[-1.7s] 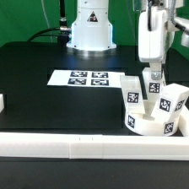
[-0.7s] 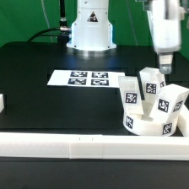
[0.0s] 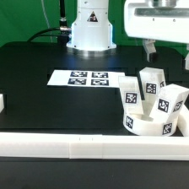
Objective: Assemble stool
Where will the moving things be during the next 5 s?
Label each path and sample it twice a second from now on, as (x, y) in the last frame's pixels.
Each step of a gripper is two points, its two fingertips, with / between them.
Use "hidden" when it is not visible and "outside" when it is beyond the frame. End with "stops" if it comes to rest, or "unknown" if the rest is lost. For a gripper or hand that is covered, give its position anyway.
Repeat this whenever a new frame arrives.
white tagged stool leg: (152, 88) (152, 88) (152, 88) (152, 88) (152, 88) (151, 88) (152, 88) (158, 88) (163, 88) (170, 90) (171, 90)
white tagged stool leg: (131, 96) (131, 96) (131, 96) (131, 96) (131, 96) (131, 96) (128, 97) (130, 95) (133, 92) (133, 91) (134, 89)
white tagged stool leg: (169, 104) (169, 104) (169, 104) (169, 104) (169, 104) (169, 104) (167, 105) (166, 105) (165, 104) (161, 104) (159, 102)
gripper: (154, 63)/(185, 68) (150, 66)/(186, 67) (151, 68)/(181, 66) (151, 72)/(172, 67) (151, 80)/(167, 75) (149, 80)/(163, 77) (149, 79)/(163, 78) (153, 78)/(172, 79) (157, 77)/(175, 79) (161, 77)/(174, 80) (165, 77)/(167, 81)

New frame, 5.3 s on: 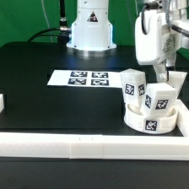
gripper: (169, 76)/(164, 81) (175, 68)/(170, 75) (174, 62)/(177, 69) (158, 63)/(187, 67) (153, 66)/outside (151, 68)/(186, 66) (159, 74)/(181, 68) (163, 75)/(182, 69) (159, 83)/(178, 77) (162, 84)/(172, 81) (160, 83)/(174, 81)

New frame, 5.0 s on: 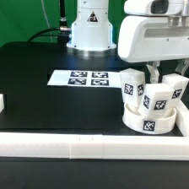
round white stool seat: (149, 116) (150, 113) (149, 113) (149, 113) (148, 109) (147, 108) stops
white tagged stool leg: (172, 93) (168, 93) (166, 92) (164, 91) (163, 89) stops
white tagged stool leg: (133, 88) (136, 86) (136, 85) (136, 85) (139, 82) stops
white tagged stool leg: (156, 102) (152, 99) (151, 98) (151, 98) (145, 95) (143, 93) stops
gripper: (160, 83)/(174, 81) (161, 81)/(179, 82) (161, 80)/(178, 83) (166, 80)/(177, 83) (172, 79)/(176, 84) (174, 79)/(167, 83) (176, 79)/(164, 83) (185, 62)/(173, 67) (170, 64)/(182, 67) (161, 66)/(187, 66) (163, 68)/outside

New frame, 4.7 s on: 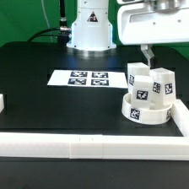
white tagged stool leg: (162, 88) (162, 88) (162, 88) (162, 88) (162, 88) (161, 88) (160, 88) (162, 88) (165, 88) (168, 89) (169, 89)
white tagged stool leg: (138, 81) (138, 81) (138, 81) (138, 81) (138, 81) (137, 81) (137, 81) (142, 79) stops
white tagged stool leg: (142, 93) (142, 93) (142, 93) (142, 93) (141, 93) (138, 93) (136, 92) (135, 90) (136, 90) stops
gripper: (156, 67)/(187, 67) (161, 70)/outside (159, 75)/(186, 71) (164, 76)/outside (158, 78)/(184, 74) (159, 81)/(175, 78) (157, 81)/(171, 79) (155, 79)/(173, 80) (158, 78)/(174, 81) (160, 78)/(172, 82) (164, 78)/(167, 82)

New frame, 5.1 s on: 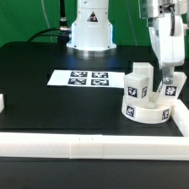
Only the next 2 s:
round white stool seat: (146, 107) (146, 105) (146, 103) stops
white tagged stool leg: (170, 89) (167, 90) (165, 90) stops
white tagged stool leg: (143, 80) (147, 79) (150, 78) stops
white tagged stool leg: (137, 91) (134, 87) (131, 85) stops
gripper: (165, 78)/(168, 82) (168, 79)/(164, 83) (169, 79)/(158, 81) (171, 71)/(155, 74) (152, 62)/(134, 64)

